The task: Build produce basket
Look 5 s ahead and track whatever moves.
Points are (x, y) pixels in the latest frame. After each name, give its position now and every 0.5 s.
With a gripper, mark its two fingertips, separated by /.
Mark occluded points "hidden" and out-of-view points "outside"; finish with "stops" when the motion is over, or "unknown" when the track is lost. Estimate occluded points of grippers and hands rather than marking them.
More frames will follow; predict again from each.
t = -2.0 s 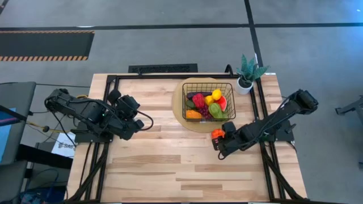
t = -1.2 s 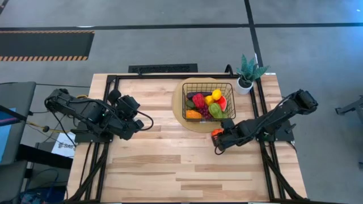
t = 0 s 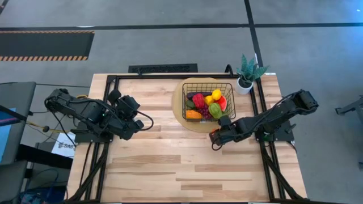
orange toy pumpkin: (217, 134) (210, 146) (203, 158) (206, 173) (215, 177) stops
robot's left gripper: (139, 105)/(139, 105) (139, 105)/(139, 105) (139, 105)/(139, 105) (139, 105)/(139, 105) (139, 106)/(139, 106) (137, 112)/(137, 112) (139, 125)/(139, 125) (139, 129)/(139, 129) (141, 133)/(141, 133) (143, 127)/(143, 127) (144, 123)/(144, 123)
robot's right gripper: (216, 134)/(222, 132) (219, 134)/(220, 133) (220, 136)/(220, 136) (217, 140)/(217, 140) (216, 140)/(216, 140) (210, 131)/(210, 131) (229, 115)/(229, 115) (249, 128)/(249, 128) (249, 145)/(249, 145) (240, 137)/(240, 137) (250, 119)/(250, 119)

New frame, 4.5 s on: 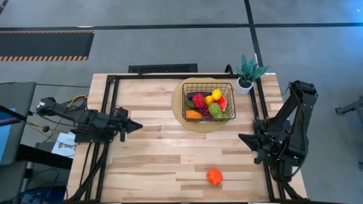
robot's right gripper: (240, 137)/(240, 137) (250, 119)/(250, 119) (259, 121)/(259, 121) (249, 146)/(249, 146) (226, 143)/(226, 141) (210, 145)/(210, 141) (207, 156)/(208, 153) (213, 166)/(216, 162) (211, 173)/(217, 164) (215, 179)/(222, 168) (209, 182)/(216, 171)

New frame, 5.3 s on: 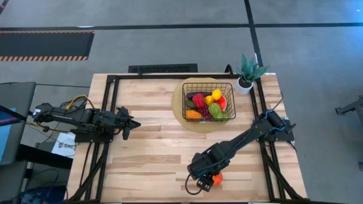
robot's right gripper: (207, 182)/(213, 171) (202, 179)/(207, 168) (205, 178)/(211, 166) (211, 182)/(215, 169) (210, 179)/(220, 166) (202, 184)/(213, 173) (207, 178)/(218, 167) (213, 180)/(224, 168) (211, 184)/(223, 171) (211, 184)/(223, 173) (208, 182)/(220, 172)

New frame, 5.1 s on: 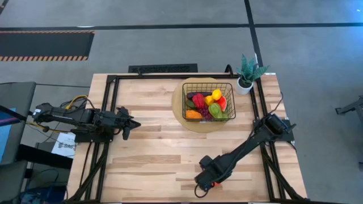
orange toy pumpkin: (214, 178) (214, 178) (214, 178) (216, 180) (222, 185) (228, 187) (234, 185) (233, 187) (233, 191) (235, 193) (237, 194)
robot's right gripper: (208, 182)/(220, 171) (206, 179)/(218, 169) (211, 182)/(222, 170) (210, 180)/(220, 170) (207, 180)/(215, 172) (210, 182)/(220, 170) (222, 182)/(233, 170) (228, 190)/(239, 177) (227, 194)/(237, 180) (226, 198)/(234, 183) (228, 196)/(237, 182)

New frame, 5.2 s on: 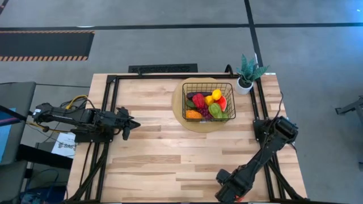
orange toy pumpkin: (237, 194) (237, 194) (237, 194) (236, 193) (232, 188) (221, 159) (210, 131) (203, 113) (204, 111) stops
robot's right gripper: (230, 197)/(239, 183) (233, 199)/(242, 185) (231, 202)/(240, 188) (232, 201)/(240, 189) (228, 194)/(235, 186) (219, 170)/(224, 160) (201, 137)/(208, 127) (198, 108)/(206, 101) (203, 100)/(211, 93) (203, 106)/(211, 99) (200, 114)/(207, 107)

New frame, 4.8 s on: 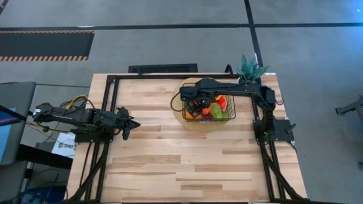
orange toy pumpkin: (205, 108) (204, 112) (203, 116) stops
robot's right gripper: (201, 110)/(208, 103) (200, 118)/(206, 111) (198, 117)/(207, 107) (195, 121)/(203, 109) (195, 130)/(200, 117) (222, 126)/(223, 109) (249, 125)/(235, 105) (266, 81)/(246, 65) (261, 92)/(242, 72) (233, 96)/(227, 79) (240, 87)/(240, 86)

